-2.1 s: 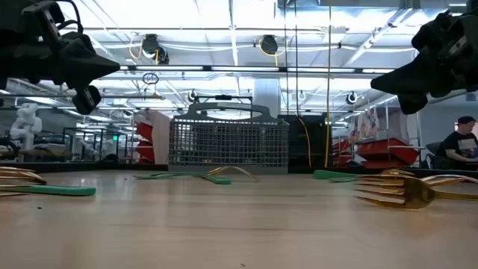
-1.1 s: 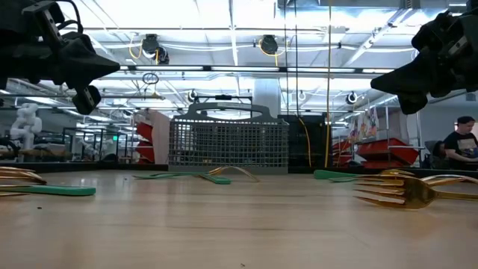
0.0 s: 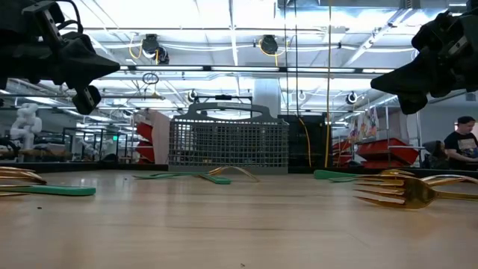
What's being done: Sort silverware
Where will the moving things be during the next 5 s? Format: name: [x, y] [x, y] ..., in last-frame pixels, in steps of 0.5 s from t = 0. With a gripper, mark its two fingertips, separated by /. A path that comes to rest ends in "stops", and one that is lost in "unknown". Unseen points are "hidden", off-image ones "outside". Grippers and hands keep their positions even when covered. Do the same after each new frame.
robot's left gripper: [117, 66]/[116, 65] [117, 66]/[116, 65] [117, 67]/[116, 65] [116, 66]/[116, 65] [118, 66]/[117, 66] [125, 32]/[124, 32] outside outside [147, 14]/[147, 13] [166, 31]/[166, 30] [137, 70]/[138, 70]
robot's right gripper: [371, 83]/[371, 83] [371, 83]/[371, 83] [371, 82]/[371, 83] [367, 79]/[367, 79] [367, 73]/[367, 73] [367, 71]/[367, 71] [368, 39]/[368, 40] outside outside [365, 7]/[359, 22] [358, 129]/[364, 130]

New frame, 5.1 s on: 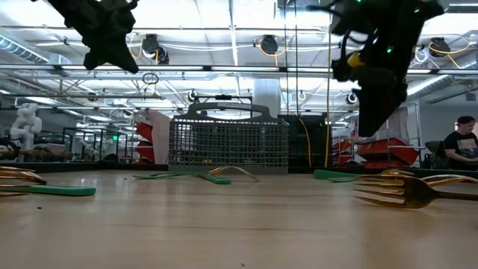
green-handled gold fork: [364, 175] [364, 175] [367, 175] [345, 131] [305, 58] [284, 80] [264, 95] [270, 117] [265, 132] [260, 146] [260, 146]
robot's right gripper: [360, 138]/[366, 138] [368, 161]/[372, 159] [382, 190]/[382, 185] [382, 149]/[382, 149] [314, 59]/[314, 59] [291, 78]/[291, 78] [266, 91]/[266, 91] [275, 109]/[275, 109] [269, 112]/[266, 111] [267, 91]/[264, 86] [332, 75]/[333, 73]

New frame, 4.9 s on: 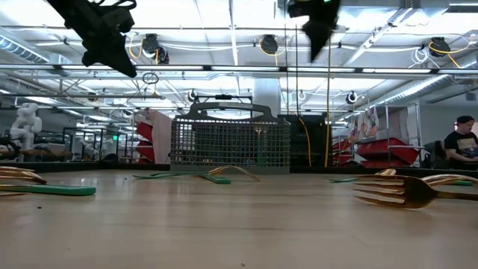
green-handled gold spoon: [364, 177] [364, 177] [364, 177] [364, 176] [365, 176] [340, 166] [308, 97] [270, 72] [241, 97] [234, 116] [223, 139]
robot's right gripper: [312, 66]/[314, 64] [374, 140]/[372, 137] [372, 163]/[384, 160] [390, 187]/[403, 185] [390, 187]/[394, 187] [378, 175]/[378, 175] [341, 85]/[341, 85] [290, 59]/[290, 59] [253, 83]/[253, 83] [247, 101]/[247, 101] [250, 99]/[246, 93]

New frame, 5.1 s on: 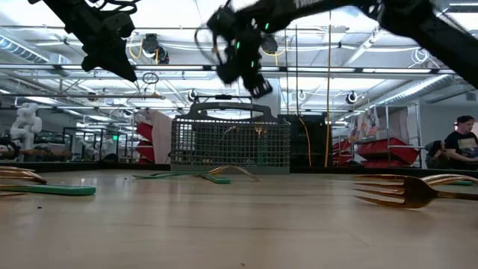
green-handled gold knife: [399, 181] [399, 181] [399, 181] [399, 181] [399, 181] [399, 180] [374, 169] [316, 127] [251, 77] [207, 72] [189, 89]
robot's right gripper: [251, 88]/[248, 81] [307, 53]/[312, 53] [393, 121]/[395, 121] [393, 155]/[397, 154] [406, 185]/[407, 181] [410, 194]/[410, 194] [381, 176]/[381, 176] [311, 138]/[311, 138] [251, 80]/[251, 80] [198, 72]/[198, 72] [188, 97]/[188, 97]

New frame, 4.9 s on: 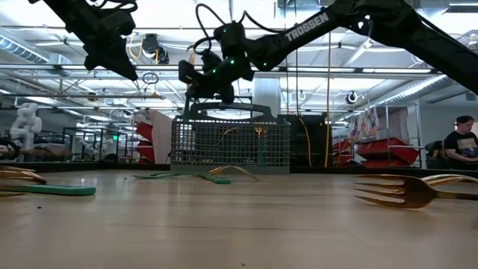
green-handled gold knife: [189, 87] [189, 94] [188, 108] [187, 131] stops
green-handled gold fork: [198, 174] [198, 174] [198, 174] [198, 174] [198, 174] [198, 174] [198, 174] [201, 172] [218, 161] [235, 150] [259, 145]
robot's left gripper: [136, 78]/[136, 78] [136, 79]/[136, 78] [136, 79]/[136, 78] [151, 73]/[151, 73] [144, 80]/[144, 80] stops
robot's right gripper: [187, 93]/[187, 93] [185, 99]/[187, 100] [183, 92]/[187, 94] [221, 36]/[224, 38] [225, 101]/[225, 106] [222, 145]/[222, 149] [223, 165]/[224, 167] [229, 169]/[229, 169] [237, 169]/[237, 169] [249, 123]/[249, 123] [268, 108]/[268, 107]

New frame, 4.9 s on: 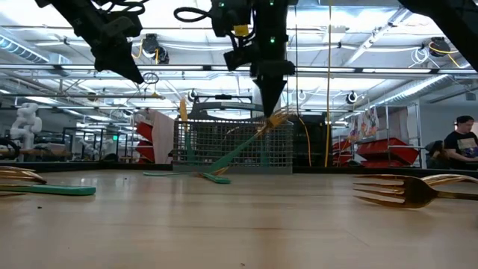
green-handled gold fork: [248, 141] [303, 162] [335, 175] [335, 175] [334, 175] [327, 130] [288, 72] [279, 89] [269, 111] [261, 127] [255, 137]
robot's right gripper: [267, 115]/[267, 115] [281, 77]/[281, 77] [317, 104]/[316, 105] [340, 166]/[340, 165] [345, 189]/[346, 189] [336, 129]/[336, 129] [295, 70]/[295, 70] [284, 86]/[284, 86] [279, 108]/[279, 108] [282, 109]/[275, 105] [282, 91]/[275, 84]

